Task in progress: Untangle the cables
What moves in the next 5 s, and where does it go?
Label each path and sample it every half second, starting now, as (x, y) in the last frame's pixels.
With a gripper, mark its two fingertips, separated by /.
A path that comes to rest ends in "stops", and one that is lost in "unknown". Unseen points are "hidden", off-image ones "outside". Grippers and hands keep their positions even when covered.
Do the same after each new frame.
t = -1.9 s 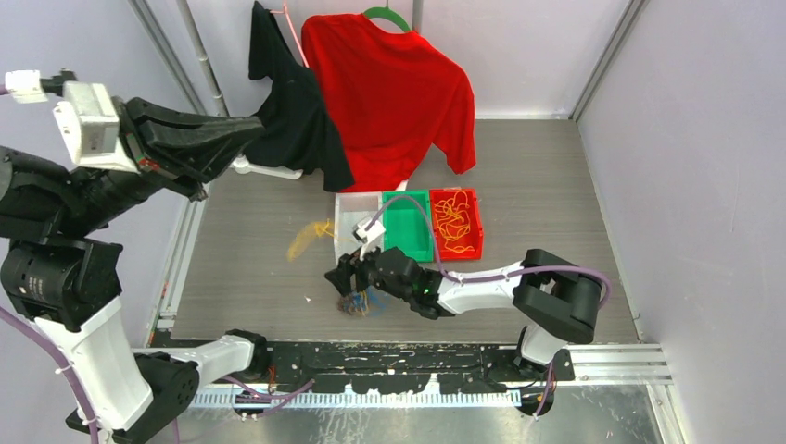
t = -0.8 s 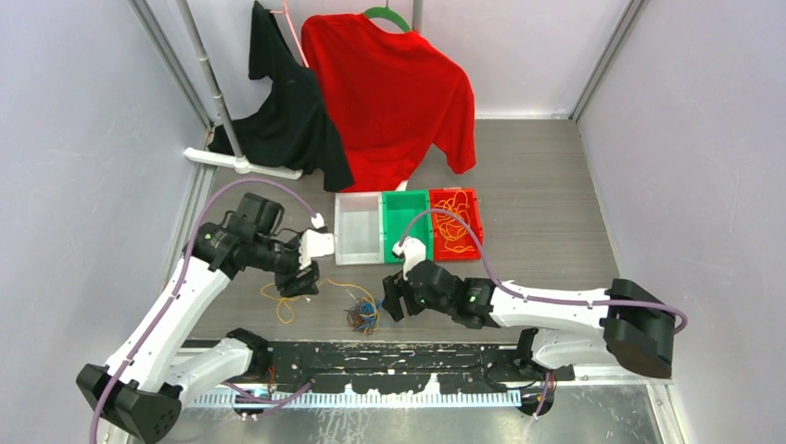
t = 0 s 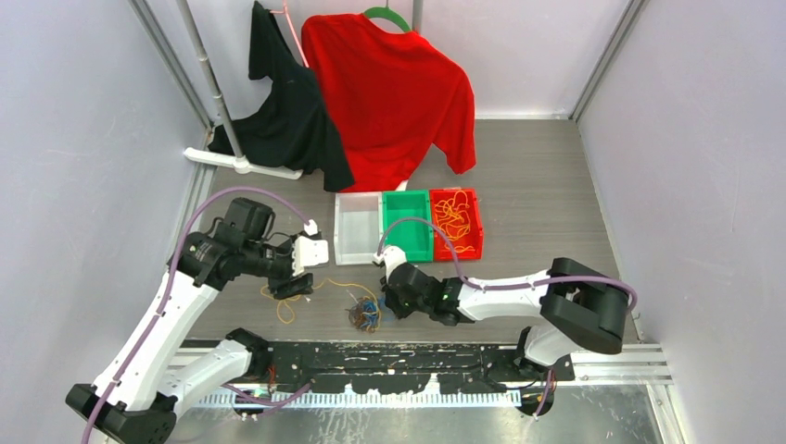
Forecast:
yellow cable: (307, 297) (285, 300) (282, 300) (282, 300) (287, 299) (293, 298) (304, 294) (313, 290) (313, 290) (317, 290) (320, 289)
blue cable: (370, 309) (357, 245) (339, 277) (337, 272) (338, 266) (340, 255) (345, 239) (352, 242) (342, 237) (321, 212) (261, 159)
blue cable: (370, 309) (357, 245) (340, 280) (339, 277) (339, 270) (340, 258) (345, 240) (357, 247) (368, 263) (377, 274) (387, 288)
brown cable: (362, 316) (354, 243) (338, 283) (339, 277) (339, 273) (340, 265) (345, 246) (358, 251) (370, 274) (384, 285) (391, 298)
robot's left gripper: (312, 268)/(314, 291) (324, 244)/(327, 271) (335, 258)/(336, 274) (335, 265)/(336, 266) (334, 260)/(335, 261) (338, 239)/(338, 240) (343, 240)/(344, 241) (334, 224)/(334, 225) (306, 188)/(307, 189) (273, 149)/(275, 150) (240, 101)/(241, 101)
robot's right gripper: (387, 302)/(388, 302) (353, 259)/(353, 259) (338, 266)/(338, 266) (330, 267)/(330, 267) (347, 260)/(362, 244) (338, 266)/(354, 249) (332, 241)/(347, 231) (355, 252)/(361, 248) (363, 275)/(373, 269) (375, 281)/(383, 275) (385, 297)/(395, 291)

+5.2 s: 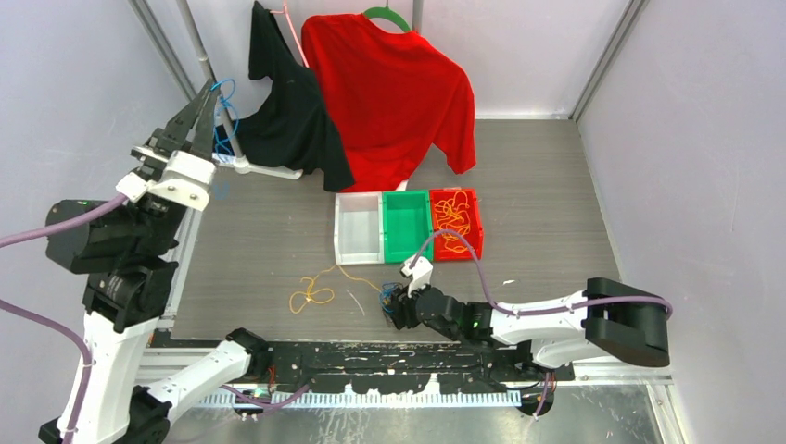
blue cable: (225, 128) (306, 189) (332, 214) (344, 210) (343, 213) (352, 213) (383, 217) (408, 223) (409, 229) stops
robot's left gripper: (220, 78)/(222, 79) (294, 150)/(295, 151) (334, 178)/(335, 179) (340, 176)/(340, 177) (338, 178)/(338, 180) (348, 177)/(348, 178) (394, 169)/(394, 170) (419, 170)/(419, 171) (415, 203)/(416, 205) (402, 191)/(410, 220) (373, 192)/(382, 218)
robot's right gripper: (384, 306)/(398, 297) (369, 293)/(395, 271) (414, 225)/(445, 222) (417, 216)/(441, 214) (427, 211)/(435, 211) (434, 210)/(441, 212) (437, 194)/(460, 204) (462, 196)/(484, 208) (466, 200)/(487, 211) (454, 204)/(476, 214) (435, 232)/(458, 238)

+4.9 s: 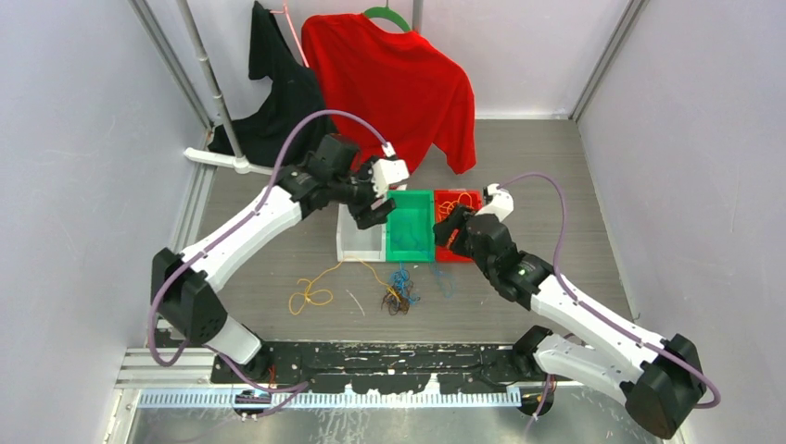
blue cable: (402, 286) (402, 286) (402, 286) (402, 286) (402, 286) (402, 286) (402, 286) (402, 286) (389, 285) (366, 284) (342, 283)
brown cable: (395, 300) (395, 300) (395, 300) (395, 300) (395, 300) (395, 300) (395, 300) (395, 300) (384, 298) (361, 294) (339, 290)
robot's left gripper: (378, 192)/(387, 219) (333, 194)/(343, 219) (319, 203)/(329, 228) (312, 201)/(324, 226) (310, 201)/(322, 225) (309, 198)/(322, 226) (309, 198)/(322, 226) (313, 216)/(324, 242) (313, 234)/(321, 255) (314, 262)/(320, 283) (320, 253)/(326, 271)
robot's right gripper: (435, 227)/(458, 233) (434, 285)/(457, 288) (440, 283)/(441, 283) (421, 236)/(421, 236) (408, 232)/(409, 232) (400, 233)/(414, 229) (397, 215)/(417, 211) (393, 271)/(411, 263) (392, 268)/(396, 267) (360, 253)/(360, 253) (319, 261)/(319, 261)

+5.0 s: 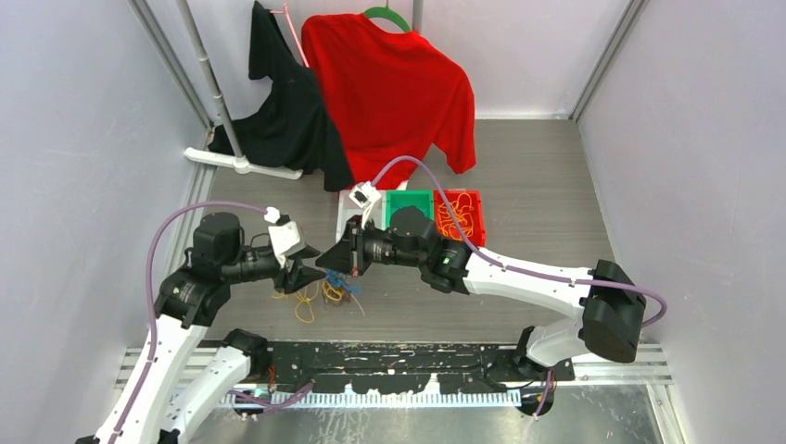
yellow cable: (312, 297) (309, 290) (312, 290) (311, 291) (312, 290) (314, 294) (314, 296) (312, 293) (318, 289) (328, 283) (331, 275)
blue cable: (340, 283) (319, 253) (324, 267) (330, 281) (336, 281) (337, 285) (338, 288) (332, 282) (327, 267) (325, 256) (327, 249)
brown cable: (336, 289) (320, 260) (329, 274) (332, 284) (333, 283) (333, 287) (334, 291) (329, 283) (327, 266) (328, 255) (337, 251)
robot's left gripper: (320, 254)/(326, 272) (319, 259)/(323, 269) (318, 264)/(325, 285) (316, 279)/(317, 283) (308, 269)/(312, 280) (314, 258)/(321, 274) (322, 267)/(327, 282) (320, 266)/(320, 267) (315, 252)/(316, 253) (316, 244)/(317, 245) (312, 242)/(313, 243)
robot's right gripper: (317, 261)/(317, 261) (308, 261)/(308, 261) (310, 259)/(311, 259) (311, 260)/(311, 260) (314, 261)/(314, 261) (311, 268)/(311, 268) (303, 272)/(303, 271) (315, 270)/(316, 269) (357, 270)/(368, 253) (327, 268)/(336, 256) (337, 249)/(337, 249)

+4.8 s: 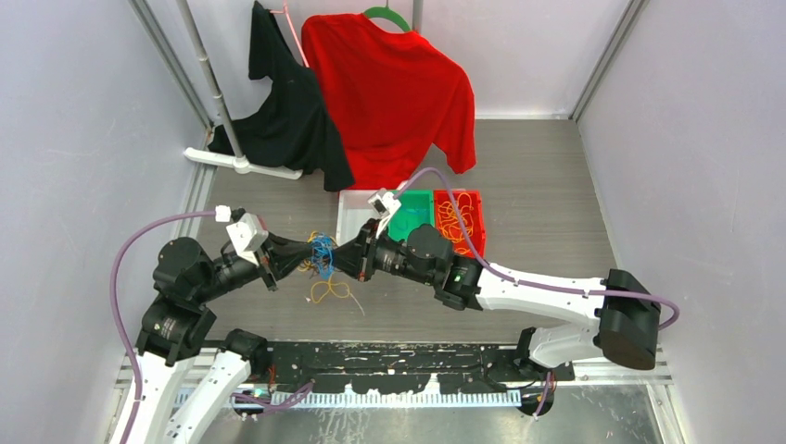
yellow cable: (324, 276) (346, 272) (345, 276) (350, 281) (345, 282) (345, 282) (344, 288) stops
blue cable: (323, 255) (336, 237) (314, 222) (231, 141) (207, 117) (283, 146) (318, 183) (301, 161) (347, 186) (401, 182) (409, 204)
brown cable: (324, 255) (364, 240) (366, 263) (390, 288) (389, 297) (392, 300) (394, 305) (376, 299) stops
robot's left gripper: (316, 245)/(317, 246) (283, 214)/(284, 215) (235, 158)/(236, 159) (150, 75)/(152, 75) (116, 14)/(119, 15) (279, 112)/(280, 113) (275, 114)/(276, 115) (272, 112)/(273, 113) (313, 113)/(314, 114) (388, 130)/(388, 131) (405, 152)/(405, 153)
robot's right gripper: (325, 255)/(326, 254) (374, 246)/(375, 246) (382, 270)/(382, 270) (400, 292)/(400, 292) (390, 310)/(398, 305) (390, 272)/(408, 263) (386, 288)/(401, 282) (337, 289)/(352, 278) (387, 278)/(409, 266) (454, 245)/(480, 248) (463, 243)/(489, 248)

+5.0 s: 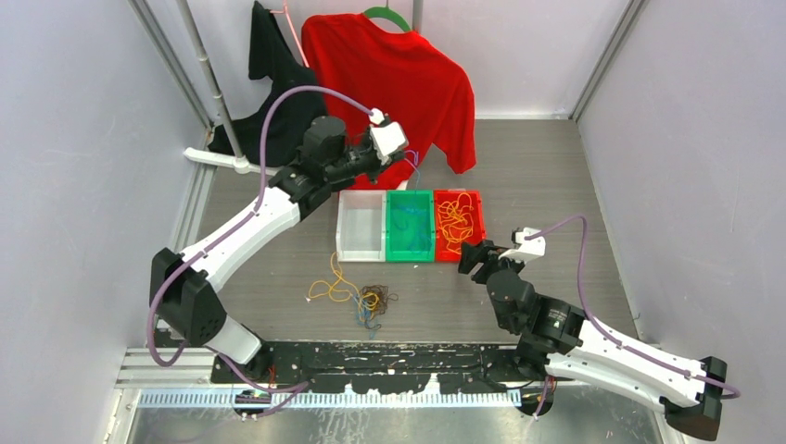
blue cable: (409, 206) (408, 220) stops
brown cable: (376, 298) (376, 298) (376, 298) (376, 298) (376, 298) (376, 298) (376, 298) (375, 299) (371, 294) (358, 279) (343, 277)
robot's left gripper: (404, 153)/(405, 154) (398, 156)/(399, 157) (405, 211)/(405, 212) (397, 202)/(402, 227) (359, 191)/(369, 226) (323, 257)/(327, 289) (311, 250)/(320, 277) (310, 242)/(320, 269) (315, 251)/(322, 280) (319, 271)/(322, 295) (322, 272)/(322, 289)
robot's right gripper: (463, 243)/(489, 248) (462, 245)/(486, 248) (467, 238)/(490, 242) (455, 243)/(479, 245) (405, 270)/(429, 263) (382, 308)/(398, 298) (358, 328)/(373, 313) (366, 322)/(378, 312) (375, 315)/(376, 314) (354, 299)/(354, 298) (340, 300)/(340, 300)

